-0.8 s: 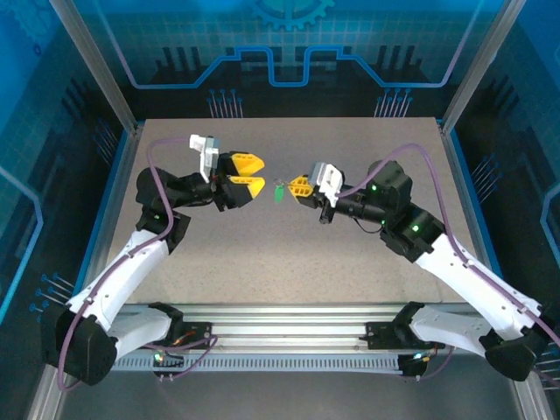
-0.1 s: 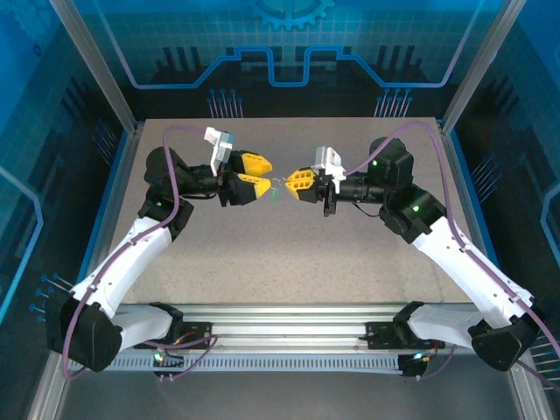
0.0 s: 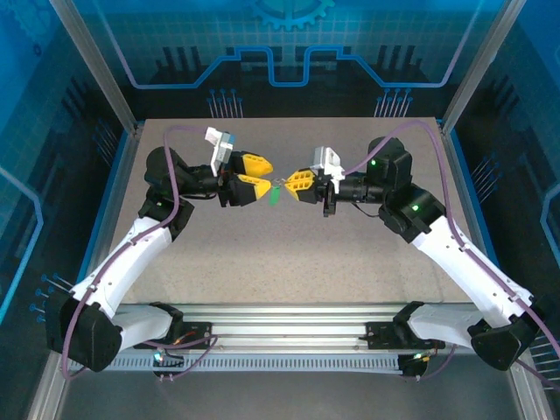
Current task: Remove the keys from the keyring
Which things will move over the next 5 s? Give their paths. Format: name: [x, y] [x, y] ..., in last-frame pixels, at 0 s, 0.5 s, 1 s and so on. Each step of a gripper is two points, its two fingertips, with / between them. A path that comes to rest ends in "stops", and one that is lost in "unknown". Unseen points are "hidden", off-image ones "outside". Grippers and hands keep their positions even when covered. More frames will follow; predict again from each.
small metal key: [284, 182] [285, 183] [285, 182] [283, 188] [287, 180] [288, 182] [286, 186] [286, 188] [287, 190] [279, 198] [300, 206]
robot's left gripper: [272, 168]/[270, 183] [276, 173]/[274, 184] [276, 180]/[276, 180] [275, 175]/[275, 176] [271, 163]/[270, 174] [268, 164]/[269, 177] [273, 170]/[273, 183] [277, 177]/[277, 184] [278, 176]/[278, 177] [277, 169]/[277, 169] [261, 182]/[261, 182]
robot's right gripper: [287, 185]/[287, 184] [287, 187]/[287, 186] [288, 185]/[288, 185] [288, 192]/[288, 192] [292, 183]/[292, 182] [293, 185]/[294, 184] [290, 189]/[290, 189] [290, 188]/[290, 187] [293, 191]/[293, 191] [276, 206]/[276, 206] [305, 206]/[305, 205]

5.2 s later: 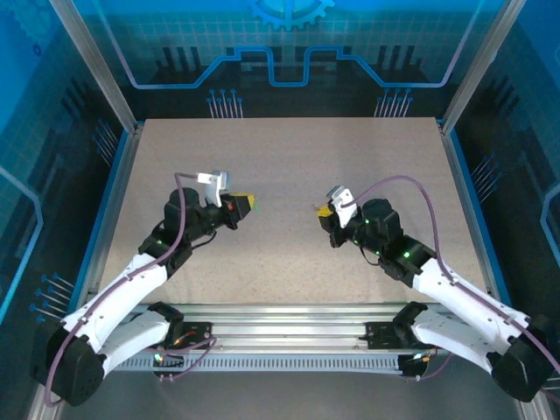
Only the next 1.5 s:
keyring with green tag: [255, 204] [242, 223] stops
small metal key: [317, 208] [326, 217] [328, 219] [329, 221]
robot's left gripper: [252, 196]/[252, 196] [237, 214]/[237, 214] [232, 218]/[238, 217] [212, 203]/[239, 196]
robot's right gripper: [319, 212]/[319, 211] [327, 219]/[327, 219] [328, 220]/[329, 220] [332, 204]/[360, 205]

